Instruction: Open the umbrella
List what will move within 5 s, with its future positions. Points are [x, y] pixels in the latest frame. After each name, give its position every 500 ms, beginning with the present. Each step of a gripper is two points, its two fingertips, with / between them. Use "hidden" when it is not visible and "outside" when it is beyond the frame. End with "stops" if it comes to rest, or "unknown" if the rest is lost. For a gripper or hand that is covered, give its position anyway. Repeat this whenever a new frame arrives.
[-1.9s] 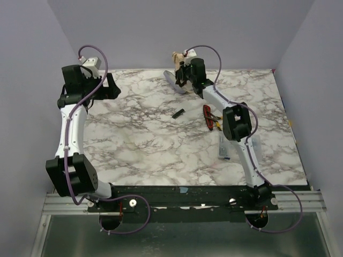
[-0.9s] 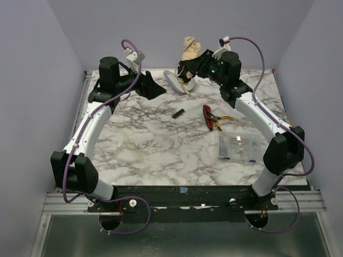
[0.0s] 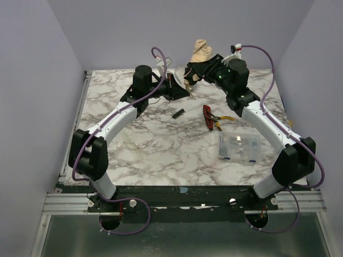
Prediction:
beige folding umbrella with black lining: [197, 62] [200, 55] [201, 52] [192, 57] [192, 51] [190, 47] [183, 50] [200, 30] [199, 33] [200, 31] [196, 36]
robot's left gripper: [189, 94]/[189, 94] [187, 97]/[187, 97] [179, 108]/[183, 112] [179, 82]/[185, 92] [187, 86]/[190, 90] [190, 92]/[192, 94] [187, 96]/[189, 98] [184, 111]/[186, 113] [181, 92]/[185, 99] [188, 116]/[189, 119] [183, 122]/[186, 129]
robot's right gripper: [195, 64]/[197, 66] [198, 58]/[201, 59] [201, 50]/[204, 50] [190, 61]/[192, 60] [191, 51]/[192, 51] [189, 49]/[190, 48] [182, 52]/[184, 51] [196, 28]/[198, 28] [196, 34]/[197, 33] [199, 26]/[200, 25] [193, 36]/[195, 36]

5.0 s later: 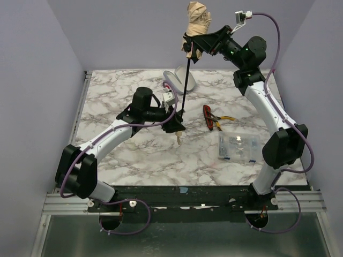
beige folding umbrella with black lining: [196, 36] [204, 48] [195, 74] [182, 84] [178, 96] [177, 105] [169, 94] [163, 61] [172, 65] [178, 68] [182, 73]
robot's left gripper: [183, 122]/[186, 129] [173, 102]/[178, 111] [158, 68]/[167, 85] [157, 70]/[165, 91] [168, 86]/[172, 108] [170, 101]/[170, 103] [162, 93]/[163, 94] [155, 70]/[156, 72] [171, 77]/[171, 79] [180, 83]/[181, 84] [176, 88]/[179, 97]
robot's right gripper: [193, 36]/[195, 36] [201, 51]/[202, 50] [192, 75]/[194, 73] [181, 85]/[181, 80] [174, 103]/[173, 98] [173, 107]/[173, 102] [177, 97]/[183, 80] [183, 73]/[193, 66] [180, 62]/[186, 64] [181, 65]/[187, 69] [185, 67]/[186, 67]

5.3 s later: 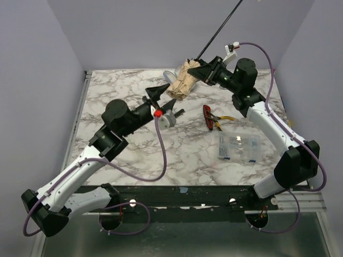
beige folding umbrella with black lining: [186, 77] [188, 79] [188, 81] [189, 82] [187, 83] [185, 83] [186, 83] [185, 85] [185, 89] [187, 91] [188, 91]
robot's left gripper: [170, 86]/[176, 98] [182, 84]/[187, 91] [181, 78]/[185, 82] [182, 79]/[185, 82] [171, 78]/[171, 78] [165, 83]/[174, 89] [158, 81]/[168, 91] [180, 89]/[188, 101] [182, 94]/[185, 98] [182, 99]/[184, 102] [186, 98]/[188, 102]
robot's right gripper: [189, 71]/[190, 72] [190, 73]/[191, 74] [190, 76]/[192, 77] [190, 76]/[192, 76] [192, 76]/[193, 77] [190, 77]/[191, 77] [190, 77]/[191, 76] [185, 82]/[186, 81] [184, 79]/[187, 76] [192, 48]/[197, 47] [186, 50]/[187, 50]

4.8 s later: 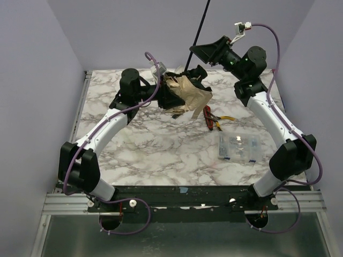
beige folding umbrella with black lining: [188, 90] [189, 91] [200, 95] [180, 104] [177, 101] [193, 100] [188, 108] [187, 110] [188, 111] [185, 114] [181, 116]
robot's left gripper: [184, 98]/[185, 102] [180, 96]/[184, 104] [131, 81]/[145, 87] [121, 84]/[138, 90] [126, 81]/[142, 88] [137, 81]/[152, 92] [158, 82]/[167, 100] [187, 96]/[188, 106] [181, 114]/[181, 133] [172, 84]/[178, 97] [160, 91]/[167, 104]
robot's right gripper: [190, 48]/[193, 48] [187, 51]/[187, 51] [199, 58]/[199, 58] [192, 61]/[192, 61] [191, 59]/[192, 59] [199, 58]/[200, 58] [185, 67]/[185, 67] [182, 67]/[182, 67] [186, 59]/[186, 59] [184, 66]/[184, 66] [184, 67]/[184, 67]

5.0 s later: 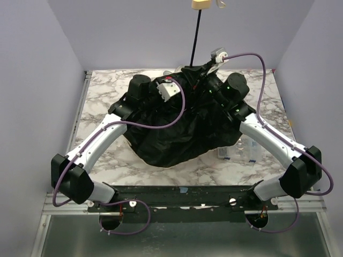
beige folding umbrella with black lining: [181, 116] [179, 118] [177, 118] [174, 118] [171, 123] [170, 123] [171, 123] [173, 125] [171, 123] [171, 123] [171, 121]
robot's left gripper: [160, 91]/[167, 103] [148, 81]/[161, 95] [175, 81]/[178, 82] [159, 86]/[167, 86] [165, 75]/[170, 77] [182, 80]/[186, 82] [159, 74]/[170, 75] [154, 62]/[164, 69] [172, 77]/[177, 92] [184, 81]/[185, 85] [184, 80]/[184, 81]
robot's right gripper: [184, 67]/[184, 67] [183, 70]/[183, 70] [180, 69]/[180, 69] [177, 70]/[177, 70] [174, 75]/[174, 75] [173, 76]/[173, 76] [172, 78]/[172, 77] [174, 73]/[174, 72] [173, 71]/[173, 71] [172, 72]/[172, 71] [177, 66]/[184, 57]

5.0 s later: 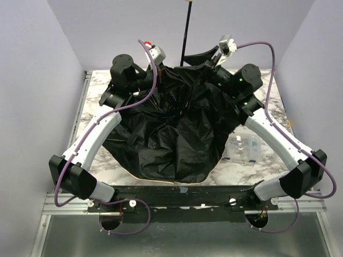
beige folding umbrella with black lining: [171, 121] [171, 117] [170, 114] [168, 108] [165, 104] [164, 107] [166, 112] [169, 110] [172, 113] [174, 118] [173, 113]
robot's left gripper: [184, 80]/[184, 81] [183, 78]/[183, 78] [183, 77]/[183, 78] [178, 74]/[178, 75] [175, 65]/[175, 66] [170, 62]/[170, 63] [169, 69]/[169, 69] [169, 70]/[170, 70] [177, 75]/[178, 75] [180, 78]/[181, 80] [155, 92]/[164, 106]
robot's right gripper: [175, 67]/[182, 58] [193, 63]/[195, 62] [185, 82]/[187, 81] [187, 76]/[195, 71] [179, 82]/[182, 78] [187, 85]/[192, 83] [190, 89]/[200, 85] [181, 86]/[190, 74] [173, 67]/[180, 54] [173, 58]/[173, 58] [175, 53]/[175, 53]

